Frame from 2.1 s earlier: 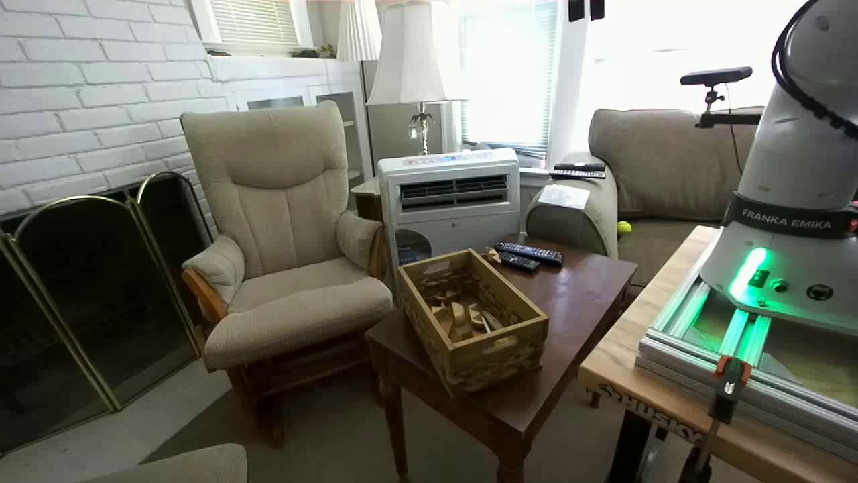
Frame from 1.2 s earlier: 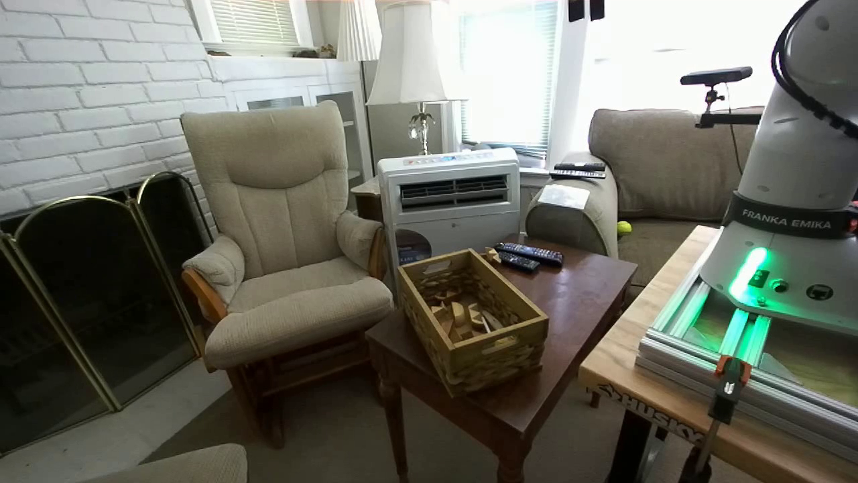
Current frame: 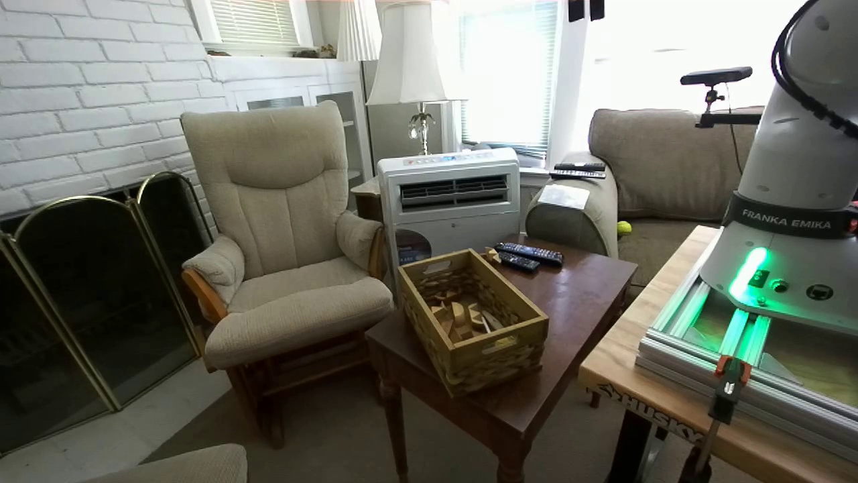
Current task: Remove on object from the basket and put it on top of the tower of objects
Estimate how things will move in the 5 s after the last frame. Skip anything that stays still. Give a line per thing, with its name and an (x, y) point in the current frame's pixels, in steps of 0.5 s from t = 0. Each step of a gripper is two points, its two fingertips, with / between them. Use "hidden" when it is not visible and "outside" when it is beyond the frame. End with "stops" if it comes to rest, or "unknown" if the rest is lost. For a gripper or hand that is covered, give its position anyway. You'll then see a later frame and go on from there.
gripper: (596, 20)/(576, 21) (596, 20)/(576, 21) (543, 31)/(523, 32) (479, 81)/(460, 85) (455, 133)/(444, 143) (463, 166)/(466, 181) (461, 174)/(471, 190) (460, 218)/(482, 235) (454, 234)/(480, 253) (445, 241)/(469, 261) (445, 243)/(470, 262)

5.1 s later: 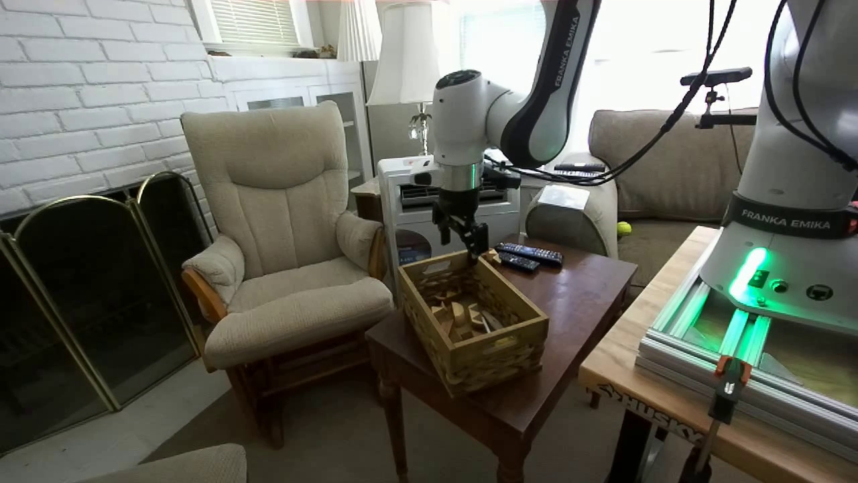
gripper: (446, 244)/(471, 264) (454, 262)/(481, 280) (446, 277)/(472, 295) (432, 288)/(457, 307) (425, 294)/(448, 313) (424, 301)/(448, 321) (427, 306)/(446, 322) (433, 314)/(440, 320) (435, 319)/(436, 319) (428, 310)/(437, 318) (426, 300)/(449, 318)

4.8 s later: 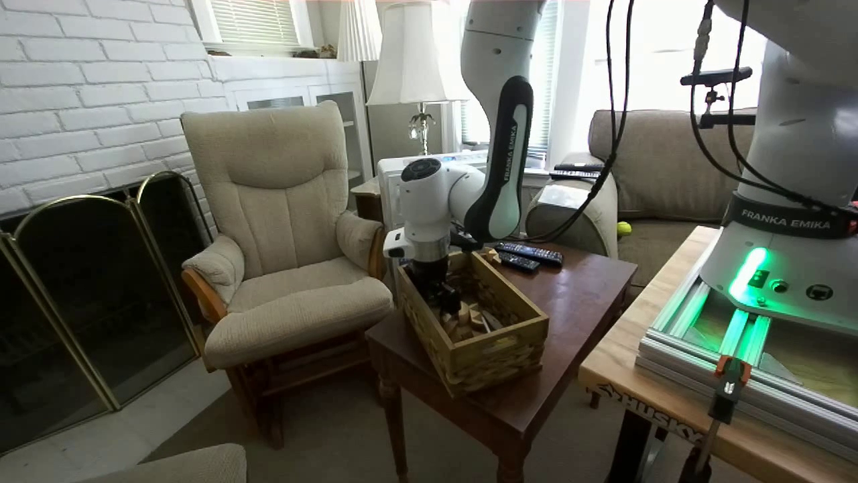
gripper: (425, 303)/(443, 317) (430, 299)/(456, 317) (445, 294)/(472, 311) (456, 307)/(483, 325) (447, 309)/(472, 330) (451, 316)/(476, 337) (452, 324)/(471, 340) (454, 328)/(460, 333) (457, 332)/(459, 334) (448, 319)/(462, 335) (441, 308)/(462, 333)

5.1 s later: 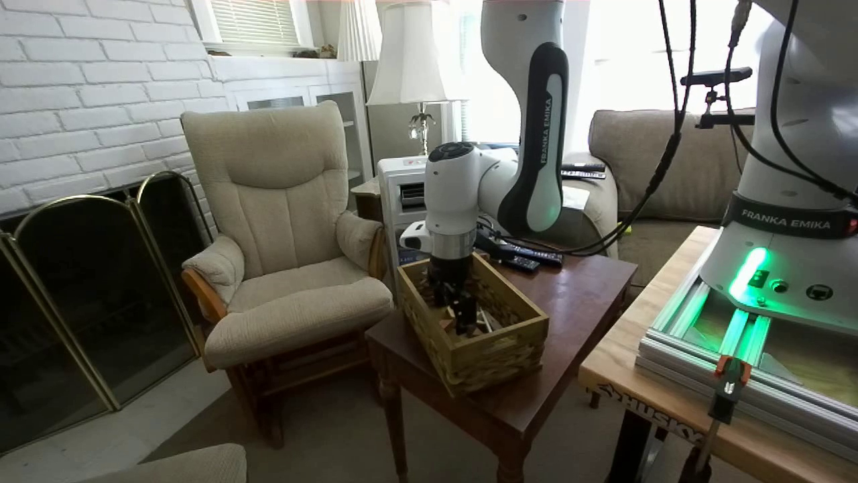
brown wooden block: (456, 333) (456, 333) (456, 334) (452, 334) (448, 333) (447, 323) (449, 306) (454, 273) (460, 234) (472, 211) (490, 206)
gripper: (440, 307)/(460, 332) (430, 305)/(450, 330) (430, 313)/(453, 336) (430, 319)/(453, 341) (435, 331)/(446, 342) (435, 330)/(441, 336) (443, 312)/(450, 318) (447, 272)/(453, 278) (454, 235)/(456, 240) (469, 211)/(467, 214) (493, 204)/(490, 207)

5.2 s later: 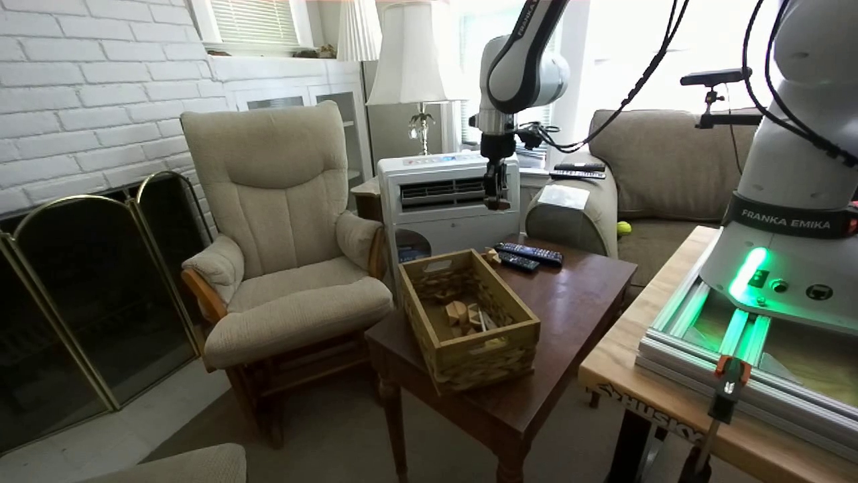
brown wooden block: (497, 204) (493, 214) (491, 224) (492, 233) (493, 240) stops
gripper: (495, 206)/(493, 209) (490, 216)/(490, 219) (489, 226)/(490, 230) (489, 234)/(491, 238) (490, 241)/(492, 245) (490, 243)/(492, 247) (491, 246)/(492, 251) stops

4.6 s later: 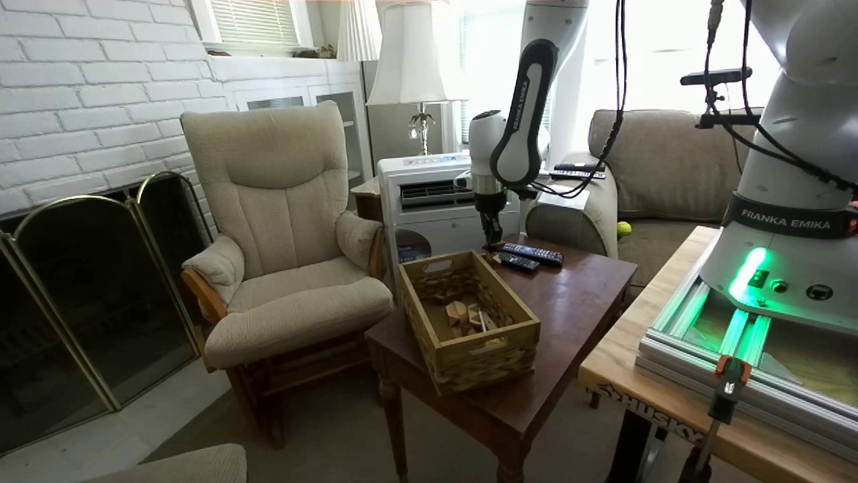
gripper: (490, 247)/(493, 251) (488, 242)/(494, 255) (481, 237)/(489, 253) (475, 219)/(484, 234) (474, 225)/(485, 241) (467, 240)/(479, 260) (469, 255)/(483, 277) (465, 278)/(481, 302) (457, 289)/(474, 313) (452, 295)/(469, 319) (452, 299)/(470, 323)

